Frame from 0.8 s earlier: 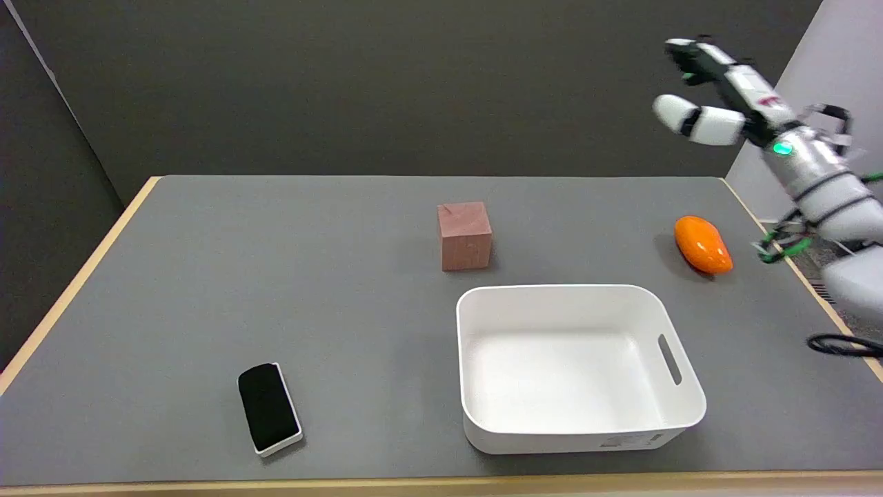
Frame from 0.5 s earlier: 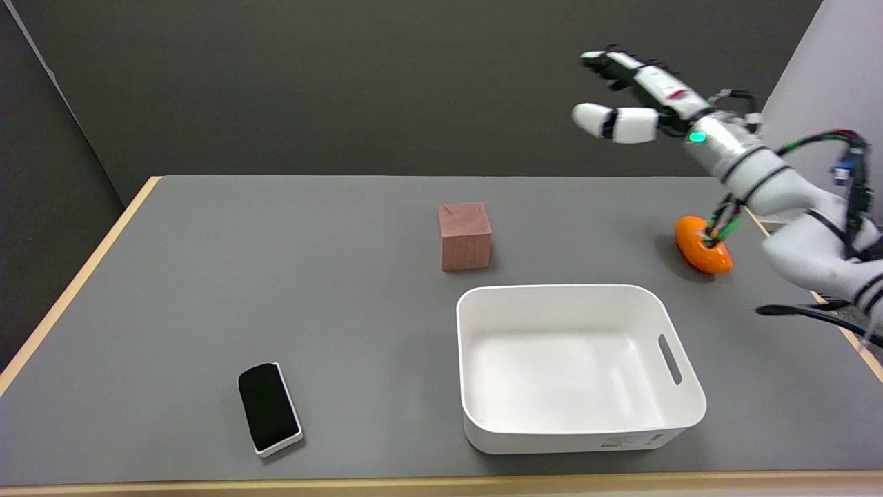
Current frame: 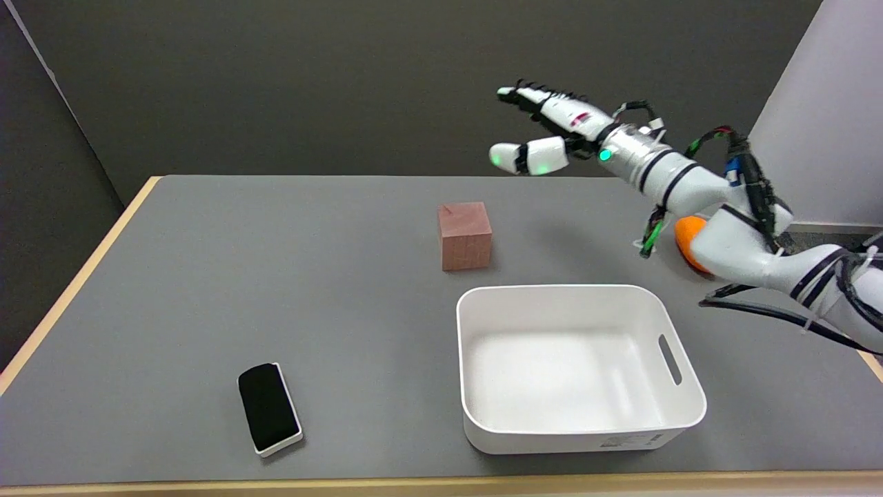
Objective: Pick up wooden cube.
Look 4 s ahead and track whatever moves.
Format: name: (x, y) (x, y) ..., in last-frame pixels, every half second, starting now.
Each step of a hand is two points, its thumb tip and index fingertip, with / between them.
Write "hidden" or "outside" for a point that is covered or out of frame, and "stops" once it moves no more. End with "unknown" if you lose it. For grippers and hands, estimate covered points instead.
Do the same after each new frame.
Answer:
reddish-brown wooden cube: (465, 236) (465, 236) (465, 236) (465, 236) (465, 236) (463, 238) (461, 242) (464, 217) (466, 179)
white five-fingered robot hand: (493, 155)/(499, 92) (470, 191)/(477, 125) (449, 222)/(457, 155) (440, 233)/(450, 169) (442, 243)/(450, 182) (448, 251)/(451, 196) (456, 258)/(454, 206) (456, 241)/(459, 178) (457, 207)/(462, 139)

